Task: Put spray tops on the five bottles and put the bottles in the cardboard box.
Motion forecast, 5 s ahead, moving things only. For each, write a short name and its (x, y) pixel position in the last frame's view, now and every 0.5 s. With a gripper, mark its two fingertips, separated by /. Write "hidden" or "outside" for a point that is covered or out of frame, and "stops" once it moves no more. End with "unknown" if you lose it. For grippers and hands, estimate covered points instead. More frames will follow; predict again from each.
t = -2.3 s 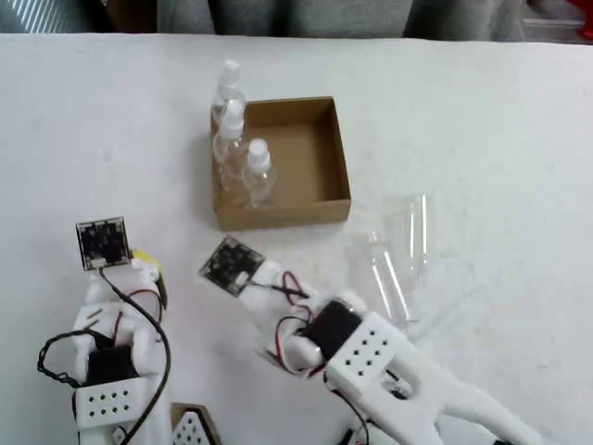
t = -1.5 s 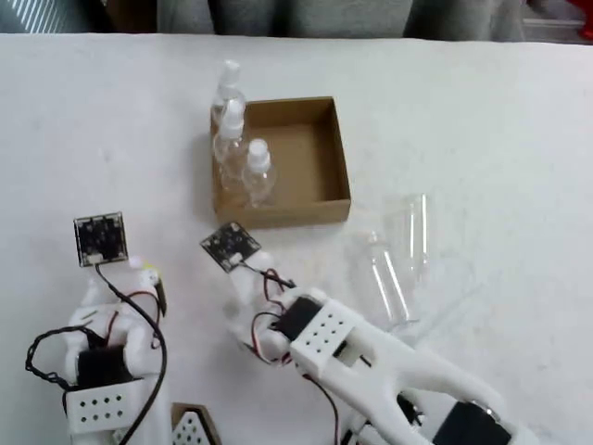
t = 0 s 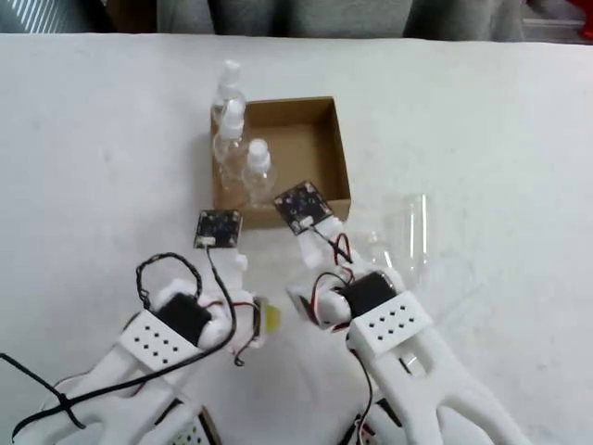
left gripper: (225, 313)/(277, 317) (225, 312)/(279, 316) (227, 312)/(274, 319) (232, 309)/(267, 315) (227, 300)/(277, 306) (224, 288)/(268, 291) (224, 285)/(265, 286) (225, 289)/(268, 293) (228, 291)/(263, 296) (227, 290)/(259, 295) (223, 289)/(258, 293)
right gripper: (288, 291)/(327, 272) (291, 288)/(330, 270) (291, 288)/(330, 270) (291, 288)/(330, 270) (291, 288)/(330, 270) (291, 288)/(330, 270) (291, 288)/(330, 270) (291, 288)/(330, 270) (293, 287)/(332, 268) (299, 283)/(339, 265) (308, 278)/(351, 262)

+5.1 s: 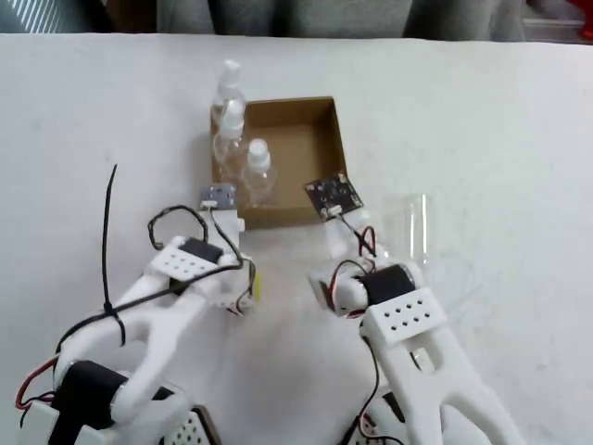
left gripper: (222, 288)/(258, 293) (222, 288)/(258, 293) (218, 283)/(244, 286) (211, 280)/(232, 282) stops
right gripper: (309, 277)/(353, 261) (309, 277)/(353, 261) (331, 273)/(374, 259) (338, 260)/(385, 248) (343, 262)/(390, 250) (347, 267)/(393, 254) (349, 270)/(394, 257) (351, 265)/(398, 253) (355, 260)/(403, 249) (357, 257)/(399, 247) (362, 239)/(401, 232)

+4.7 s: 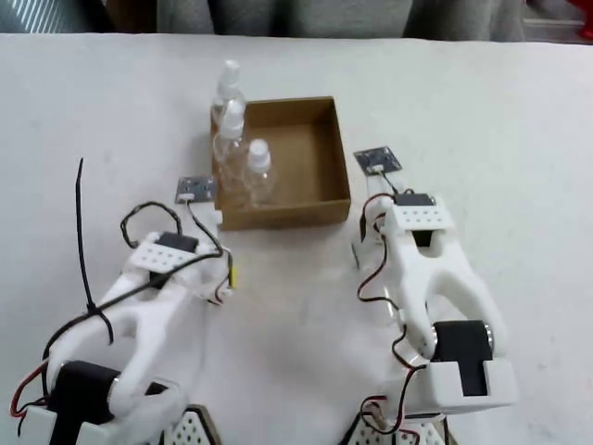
white spray top with tube: hidden hidden hidden hidden (190, 133) (217, 108) (263, 66) (289, 82) (299, 106) (293, 111) (286, 115)
clear plastic bottle: (394, 279) hidden hidden hidden (312, 257) stops
left gripper: (209, 279)/(230, 282) (209, 279)/(230, 282) (209, 279)/(230, 282) (195, 218)/(220, 217) (180, 157)/(210, 152) (202, 105)/(239, 100) (247, 58)/(292, 56) (274, 72)/(318, 73) (285, 96)/(325, 97) (278, 101)/(318, 101) (271, 106)/(311, 104)
right gripper: (357, 256)/(395, 247) (365, 227)/(405, 222) (319, 239)/(359, 223) (304, 244)/(344, 225) (289, 249)/(329, 227) (281, 252)/(322, 229) stops

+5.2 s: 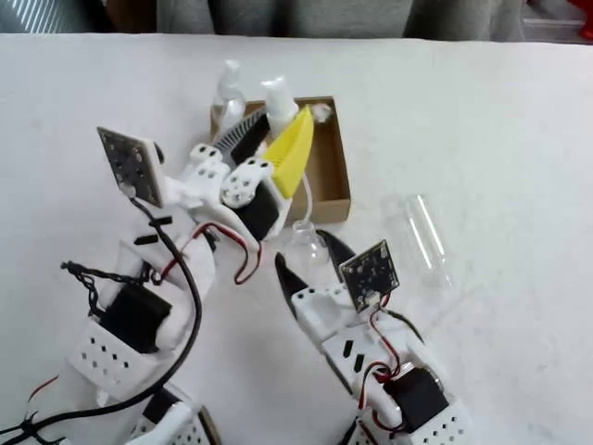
white spray top with tube: (284, 117) (291, 139) (298, 161) (306, 181) (314, 194) (313, 206) (315, 216) (320, 225) (324, 233) (326, 239) (326, 239)
clear plastic bottle: (308, 258) (311, 257) (315, 256) (318, 256) (321, 255) (320, 256) (319, 256) (321, 256) (322, 254) (326, 252) (326, 251)
left gripper: (269, 108)/(309, 106) (276, 133)/(314, 132) (284, 158)/(320, 157) (293, 180)/(327, 181) (300, 190)/(335, 195) (299, 204)/(334, 211) (302, 214)/(336, 221) (308, 220)/(341, 230) (311, 222)/(348, 241) (303, 213)/(360, 260) (297, 216)/(355, 266)
right gripper: (279, 253)/(318, 230) (283, 252)/(321, 229) (286, 251)/(324, 228) (290, 250)/(328, 227) (292, 249)/(331, 226) (291, 250)/(330, 227) (291, 251)/(330, 229) (292, 250)/(331, 228) (294, 249)/(334, 226) (299, 246)/(338, 223) (299, 245)/(338, 222)

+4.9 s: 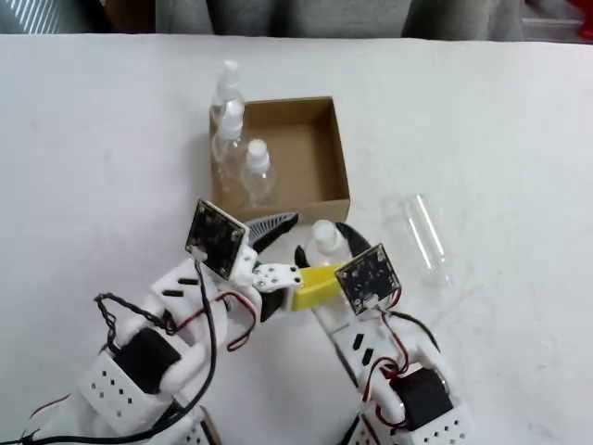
white spray top with tube: (325, 239) (329, 237) (333, 235) (333, 235) (333, 234) (335, 234) (356, 219) (367, 206) (372, 190) (354, 158) (335, 127)
clear plastic bottle: (325, 251) (328, 248) (331, 247) (331, 248) (331, 248) (332, 248) (350, 226) (350, 201) (348, 176) (336, 155) (324, 133)
left gripper: (297, 216)/(355, 266) (296, 217)/(354, 267) (301, 207)/(362, 258) (305, 192)/(372, 242) (282, 187)/(356, 231) (238, 198)/(316, 229) (178, 235)/(252, 231) (172, 242)/(211, 238) (167, 246)/(178, 242) (168, 243)/(179, 239) (169, 239)/(179, 236)
right gripper: (298, 246)/(337, 222) (302, 243)/(341, 220) (304, 240)/(343, 219) (304, 241)/(343, 220) (304, 241)/(343, 220) (305, 242)/(345, 220) (322, 214)/(365, 198) (329, 194)/(375, 177) (331, 173)/(379, 156) (318, 148)/(363, 132) (304, 122)/(346, 109)

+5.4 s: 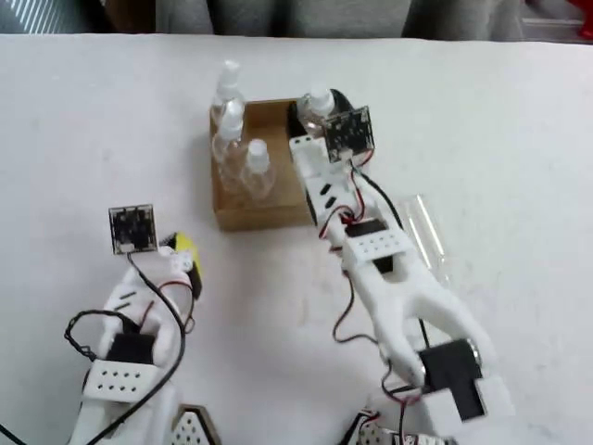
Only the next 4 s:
white spray top with tube: (320, 101) (320, 97) (320, 92) (320, 88) (319, 84) (318, 80) (320, 78) (326, 77) (326, 76)
right gripper: (294, 102)/(333, 90) (296, 100)/(334, 90) (298, 98)/(335, 91) (300, 96)/(335, 91) (299, 96)/(334, 89) (298, 95)/(333, 88) (298, 95)/(335, 88) (301, 97)/(350, 92) (302, 97)/(361, 95)

